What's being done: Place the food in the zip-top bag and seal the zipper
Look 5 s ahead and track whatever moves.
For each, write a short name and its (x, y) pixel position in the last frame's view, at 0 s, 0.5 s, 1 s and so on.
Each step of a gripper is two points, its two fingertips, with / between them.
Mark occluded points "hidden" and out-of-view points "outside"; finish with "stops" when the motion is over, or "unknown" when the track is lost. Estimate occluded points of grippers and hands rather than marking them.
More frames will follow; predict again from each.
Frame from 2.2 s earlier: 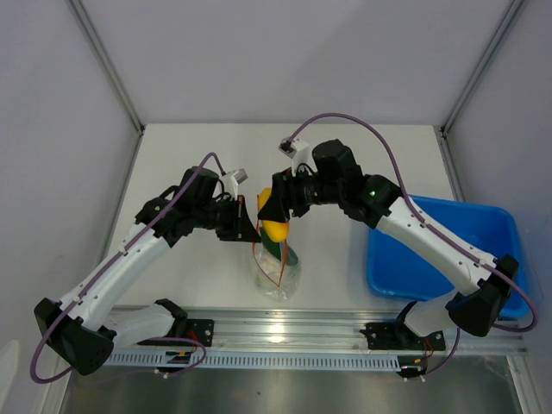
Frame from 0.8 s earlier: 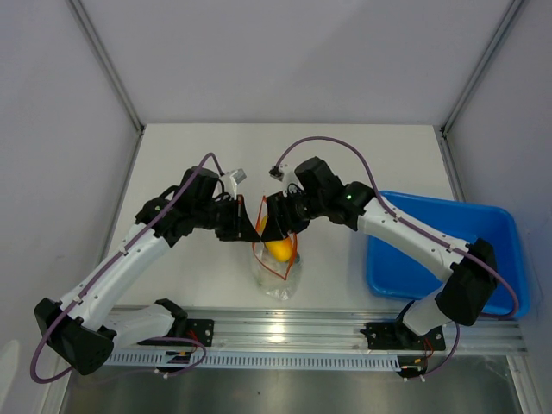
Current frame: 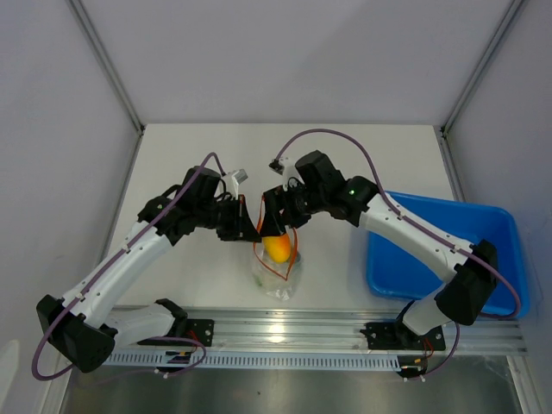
clear zip-top bag with orange zipper: (277, 256) (276, 254) (276, 254) (276, 249) (277, 243) (278, 246) (272, 252) (267, 257) (269, 254) stops
yellow-orange mango: (276, 244) (267, 252) (264, 249) (264, 243) (268, 238) (272, 239) stops
green cucumber: (282, 247) (283, 246) (283, 245) (283, 242) (288, 241) (292, 249) (286, 255) stops
white cauliflower with green leaves: (273, 269) (273, 269) (273, 268) (273, 264) (278, 261) (280, 263) (271, 268) (262, 272) (271, 270) stops
robot's left gripper: (261, 240)/(261, 240) (260, 240)/(260, 240) (260, 240)/(260, 240) (259, 240)/(259, 240) (259, 221)/(259, 221) (259, 236)/(259, 236) (262, 242)/(262, 242) (258, 244)/(272, 249) (260, 242)/(278, 251) (262, 248)/(273, 252) (264, 248)/(264, 248)
robot's right gripper: (261, 234)/(278, 224) (275, 217)/(292, 209) (280, 225)/(290, 221) (282, 232)/(282, 232) (278, 212)/(278, 212) (281, 234)/(281, 234) (277, 248)/(277, 248) (277, 238)/(277, 238) (270, 234)/(270, 234) (270, 231)/(273, 233) (281, 225)/(300, 232)

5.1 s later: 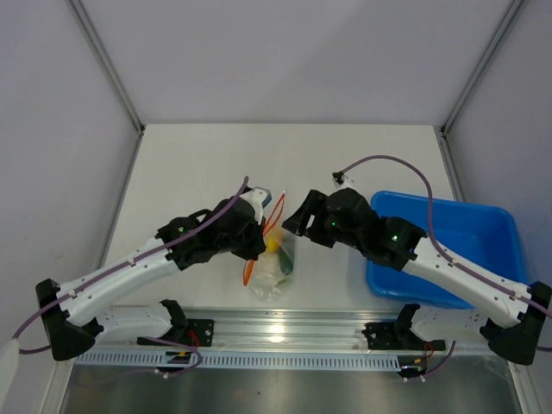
clear zip-top bag with orange zipper: (271, 254) (265, 272) (260, 291) (258, 305) (259, 309) (259, 310) (263, 308) (286, 293) (280, 318) stops
yellow-orange mango: (272, 242) (270, 258) (269, 276) (269, 290) (271, 293) (272, 295) (278, 292) (300, 280) (272, 320) (271, 319) (270, 316)
green cucumber: (284, 258) (282, 279) (280, 301) (281, 319) (282, 323) (283, 324) (288, 320) (312, 298) (296, 340) (298, 338) (297, 334)
white cauliflower with green leaves: (269, 270) (262, 289) (254, 310) (249, 327) (248, 330) (248, 331) (255, 325) (289, 296) (298, 323) (296, 321) (295, 317)
robot's left gripper: (264, 247)/(264, 247) (262, 254)/(262, 254) (253, 284)/(253, 284) (250, 299)/(250, 299) (248, 303)/(248, 303) (250, 302)/(250, 302) (248, 303)/(248, 303) (247, 274)/(252, 285) (264, 257)/(271, 279) (281, 267)/(283, 295) (286, 276)/(293, 300)
robot's right gripper: (284, 223)/(303, 231) (323, 225)/(337, 224) (314, 249)/(320, 233) (306, 247)/(305, 227) (298, 264)/(289, 239) (293, 262)/(286, 247) (291, 256)/(291, 256) (295, 266)/(295, 266) (293, 283)/(293, 283) stops

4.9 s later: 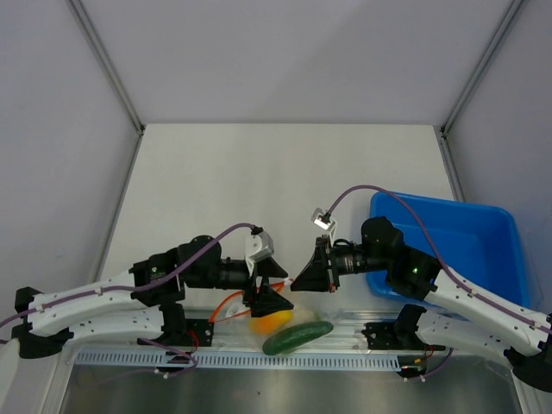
yellow-orange mango: (270, 319) (269, 308) (266, 310) (264, 312) (263, 311) (264, 311) (265, 311) (265, 311) (266, 312) (269, 311) (270, 309)
green cucumber: (298, 337) (297, 325) (297, 321) (295, 324) (296, 324) (297, 328) stops
white cauliflower with green leaves: (295, 320) (295, 310) (293, 309) (293, 308) (293, 309) (294, 310) stops
robot's left gripper: (288, 276)/(293, 304) (278, 282)/(279, 282) (277, 290)/(277, 290) (276, 296)/(276, 296) (271, 275)/(276, 290) (283, 277)/(288, 292) (284, 281)/(287, 290) (285, 283)/(287, 288) (286, 285)/(286, 285) (283, 285)/(283, 285) (279, 287)/(279, 287)

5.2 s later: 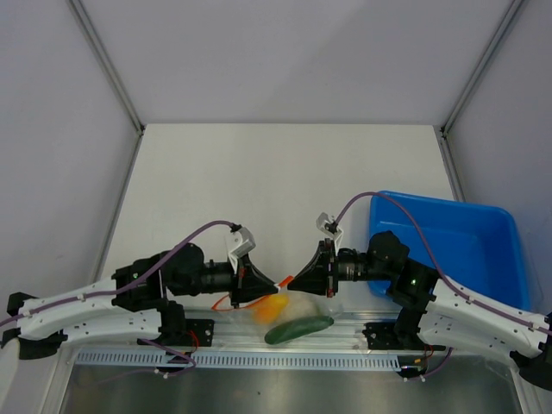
clear zip-top bag with orange zipper: (281, 314) (282, 314) (283, 315) (282, 314) (278, 311) (271, 306) (271, 304) (274, 300) (278, 296) (284, 296) (285, 296)
yellow-orange mango: (270, 309) (270, 309) (270, 310) (270, 310) (266, 309) (257, 307) (257, 305) (259, 302) (265, 298) (271, 295) (273, 293)
green cucumber: (299, 329) (302, 327) (304, 327) (303, 327) (299, 325) (291, 322) (289, 320) (289, 318) (294, 315) stops
white cauliflower with green leaves: (298, 310) (301, 309) (301, 309) (301, 308) (296, 307) (288, 305) (285, 303) (287, 301) (291, 299) (295, 299) (297, 299)
robot's left gripper: (277, 288)/(277, 288) (277, 292)/(277, 292) (278, 293)/(278, 293) (277, 293)/(277, 293) (272, 289)/(272, 289) (262, 290)/(262, 290) (253, 290)/(253, 290) (250, 291)/(250, 291) (243, 289)/(243, 289) (234, 288)/(234, 288) (228, 289)/(228, 289)
robot's right gripper: (287, 284)/(287, 284) (283, 290)/(284, 285) (282, 289)/(283, 287) (282, 288)/(282, 288) (284, 278)/(284, 278) (285, 272)/(285, 272) (290, 267)/(290, 267) (298, 263)/(298, 263) (310, 261)/(310, 261) (322, 262)/(322, 262) (326, 263)/(326, 263)

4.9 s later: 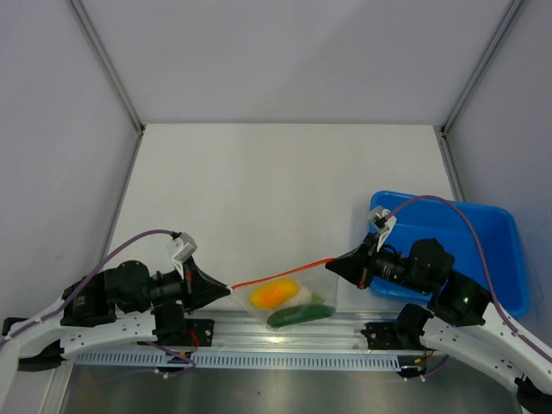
clear zip-top bag with orange zipper: (286, 296) (281, 296) (276, 298) (272, 297) (265, 283) (258, 255) (259, 229) (264, 213) stops
yellow-orange mango: (274, 293) (269, 294) (263, 296) (255, 297) (251, 287) (248, 266) (245, 240) (246, 218) (247, 204) stops
green cucumber: (300, 315) (294, 317) (286, 319) (282, 319) (282, 305) (282, 269) (278, 237) (278, 212) (280, 207) stops
white cauliflower with green leaves: (298, 298) (293, 300) (287, 303) (283, 302) (277, 298) (274, 285) (272, 253) (271, 230) (272, 224) stops
robot's left gripper: (230, 289)/(230, 289) (222, 287)/(222, 287) (216, 286)/(216, 286) (218, 275)/(225, 279) (192, 258)/(214, 262) (183, 251)/(202, 259) (199, 257)/(218, 267) (206, 259)/(225, 269) (221, 253)/(246, 263) (232, 230)/(257, 231) (222, 209)/(245, 207)
robot's right gripper: (326, 263)/(326, 263) (324, 266)/(324, 266) (316, 274)/(316, 274) (303, 268)/(303, 268) (292, 244)/(292, 244) (275, 208)/(275, 208) (273, 190)/(273, 190) (288, 179)/(288, 179) (292, 184)/(296, 186) (294, 179)/(318, 181) (313, 204)/(342, 202)

